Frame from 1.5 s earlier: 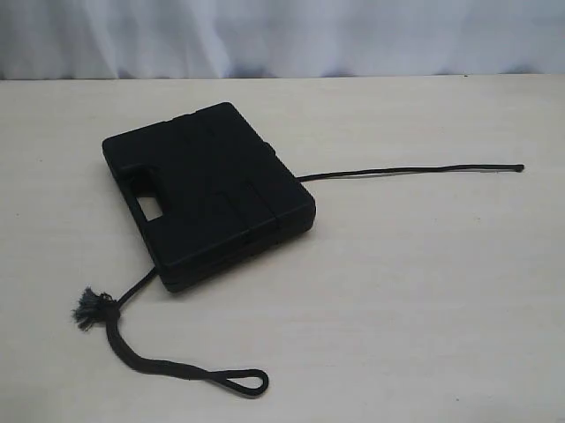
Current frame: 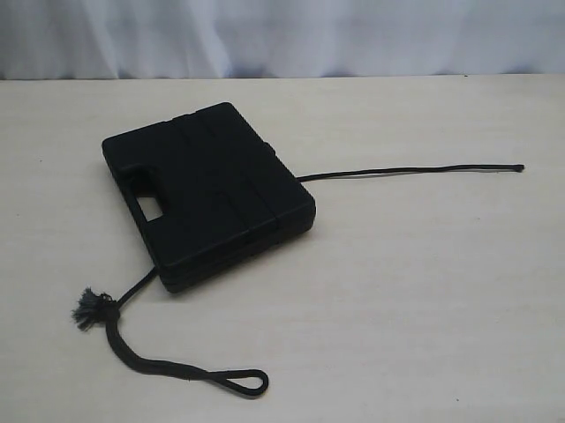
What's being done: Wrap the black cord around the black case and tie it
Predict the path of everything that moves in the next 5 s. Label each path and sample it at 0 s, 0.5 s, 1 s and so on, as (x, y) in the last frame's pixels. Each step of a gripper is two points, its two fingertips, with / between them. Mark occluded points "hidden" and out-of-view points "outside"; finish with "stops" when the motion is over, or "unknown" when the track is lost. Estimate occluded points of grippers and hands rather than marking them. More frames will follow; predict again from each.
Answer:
black plastic case: (210, 196) (210, 196) (210, 196) (210, 196) (210, 196) (208, 199) (198, 207) (203, 195) (216, 200) (223, 203) (227, 205)
black cord: (231, 245) (231, 245) (231, 245) (231, 245) (231, 245) (227, 248) (208, 258) (210, 256) (215, 257) stops
robot's left gripper: outside outside (70, 151)/(70, 151) (120, 181)/(148, 179) (115, 202)/(153, 199) (132, 206)/(153, 204) (139, 191)/(150, 190) (142, 180)/(154, 177) (150, 187)/(162, 183) (151, 192)/(163, 189) (157, 193)/(169, 189)
robot's right gripper: outside outside outside outside outside outside outside outside (502, 21)/(505, 22) outside outside

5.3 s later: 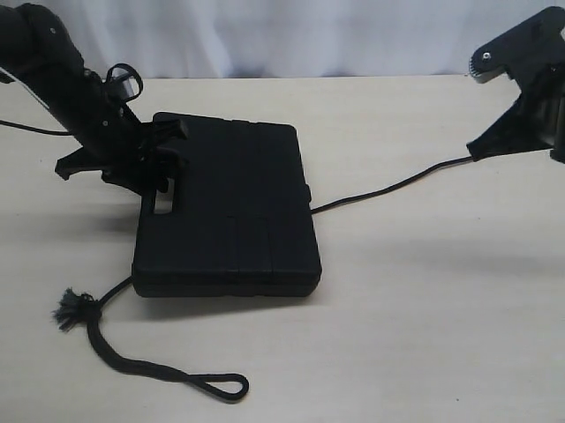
black plastic case: (228, 205) (228, 205) (245, 202) (263, 198) (283, 184) (294, 175) (296, 172) (296, 172) (298, 168) stops
black cord: (219, 257) (219, 257) (231, 250) (244, 242) (250, 239) (255, 236) stops
robot's left gripper: (157, 193)/(169, 189) (157, 192)/(170, 188) (180, 190)/(193, 183) (193, 185)/(206, 175) (223, 165)/(234, 152) (224, 152)/(235, 139) (224, 155)/(235, 141) (224, 155)/(235, 141) (231, 151)/(241, 136) stops
robot's right gripper: (533, 116)/(537, 114) (317, 82)/(320, 80) (470, 150)/(472, 148) (299, 243)/(305, 220) (280, 326)/(282, 238) (294, 325)/(306, 248) (309, 266)/(338, 189) (328, 267)/(367, 210) (312, 270)/(350, 214) (307, 293)/(340, 239) (327, 285)/(370, 209)

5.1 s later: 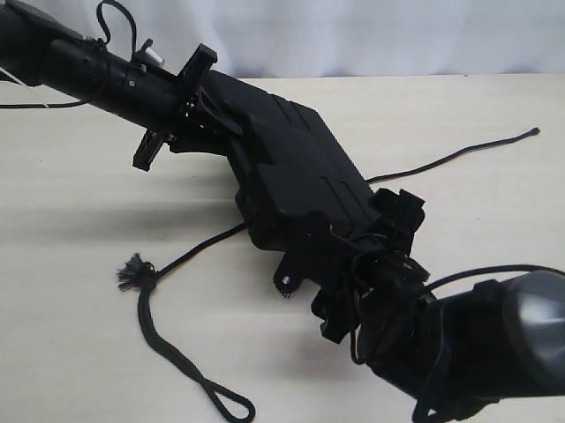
black plastic case: (298, 167) (298, 167) (298, 167) (302, 164) (308, 161) (317, 157) (323, 153) (321, 153) (321, 153) (320, 157) (319, 164)
black cord: (257, 234) (257, 234) (257, 234) (256, 234) (255, 234) (255, 234) (255, 234) (255, 234) (276, 200) (296, 181) (315, 171)
robot's left gripper: (234, 148)/(244, 133) (235, 147)/(245, 132) (234, 146)/(244, 132) (239, 136)/(250, 123) (239, 144)/(257, 128) (153, 94)/(175, 88) (166, 262)/(157, 289) (154, 317)/(132, 339) (143, 285)/(141, 288) (149, 158)/(149, 161) (212, 148)/(213, 151)
robot's right gripper: (330, 280)/(374, 207) (316, 254)/(361, 184) (315, 252)/(345, 198) (311, 247)/(345, 194) (309, 242)/(345, 193) (309, 225)/(353, 188) (330, 233)/(372, 208) stops

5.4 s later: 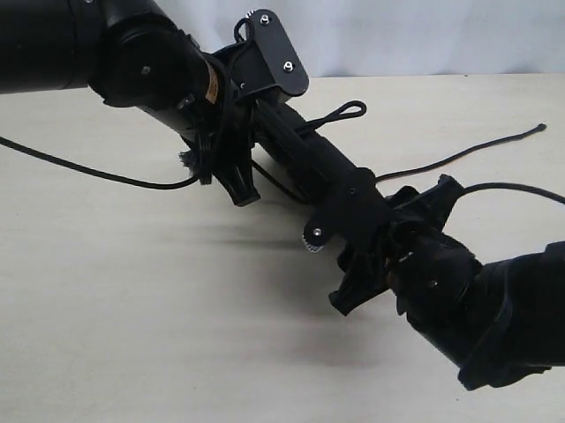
black plastic case: (318, 169) (317, 173) (317, 176) (317, 176) (317, 176) (316, 177) (315, 178) (314, 179) (310, 184) (296, 203) (281, 222)
black cord: (331, 163) (330, 159) (328, 155) (328, 155) (328, 155) (328, 156) (328, 156) (328, 156) (327, 158) (328, 167) (328, 175)
robot's left gripper: (244, 143)/(245, 146) (257, 156)/(259, 159) (242, 144)/(244, 147) (242, 144)/(244, 147) (242, 144)/(244, 147) (238, 148)/(240, 151) (240, 147)/(241, 149) (241, 146)/(242, 148) (214, 129)/(229, 167) (214, 65)/(240, 118) (240, 66)/(276, 104)
robot's right gripper: (351, 244)/(388, 205) (342, 256)/(397, 210) (329, 241)/(396, 195) (386, 84)/(431, 83) (418, 61)/(422, 61) (427, 41)/(430, 42) (334, 70)/(365, 88) (317, 76)/(339, 96) (318, 79)/(320, 82) (312, 68)/(315, 71) (305, 74)/(307, 76)

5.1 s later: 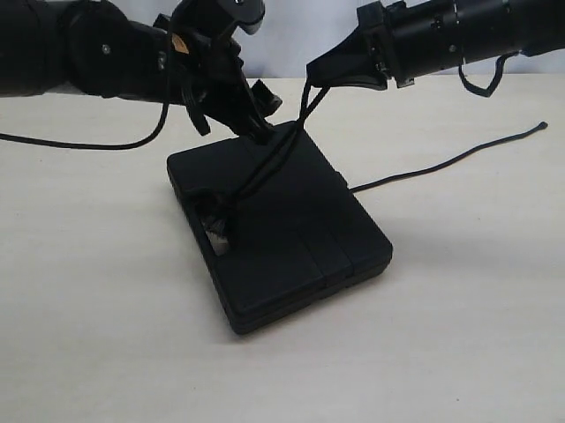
black cord: (328, 176) (332, 178) (335, 180) (337, 182) (338, 182) (338, 183) (338, 183) (338, 183) (337, 183) (336, 181) (334, 179)
robot's left gripper: (243, 69)/(279, 107) (275, 102)/(305, 144) (283, 127)/(309, 170) (288, 104)/(316, 147) (291, 77)/(324, 119) (276, 71)/(307, 87) (305, 107)/(335, 114) (316, 118)/(346, 129) (315, 128)/(345, 139) (278, 108)/(310, 124) (294, 100)/(323, 121)
robot's right gripper: (304, 75)/(307, 77) (309, 73)/(311, 75) (321, 75)/(323, 78) (338, 90)/(341, 92) (339, 92)/(342, 94) (339, 92)/(342, 94) (339, 99)/(342, 101) (338, 100)/(341, 102) (338, 102)/(341, 103) (343, 118)/(345, 119) (344, 120)/(346, 121)

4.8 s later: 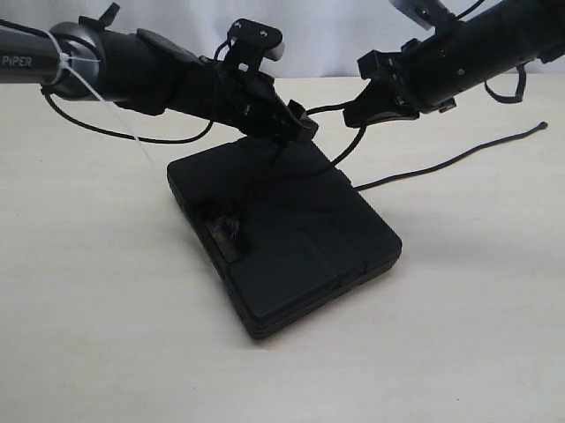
black cord: (335, 179) (334, 179) (334, 178) (334, 177) (335, 175) (335, 175) (335, 175) (332, 174) (328, 172) (323, 174) (318, 183)
robot's left gripper: (288, 116)/(319, 133) (264, 91)/(290, 120) (230, 185)/(243, 216) (260, 181)/(276, 210) (273, 192)/(274, 193) (274, 193)/(274, 194) (274, 193)/(275, 194) (273, 193)/(274, 194) (273, 191)/(274, 192) (273, 187)/(274, 189) (269, 189)/(270, 190)
robot's right gripper: (344, 120)/(347, 121) (343, 120)/(346, 121) (335, 107)/(338, 108) (335, 107)/(338, 108) (341, 71)/(371, 90) (507, 135)/(555, 146) (500, 129)/(534, 137) (478, 138)/(505, 149) (460, 140)/(463, 141) (437, 151)/(440, 150) (421, 213)/(423, 210)

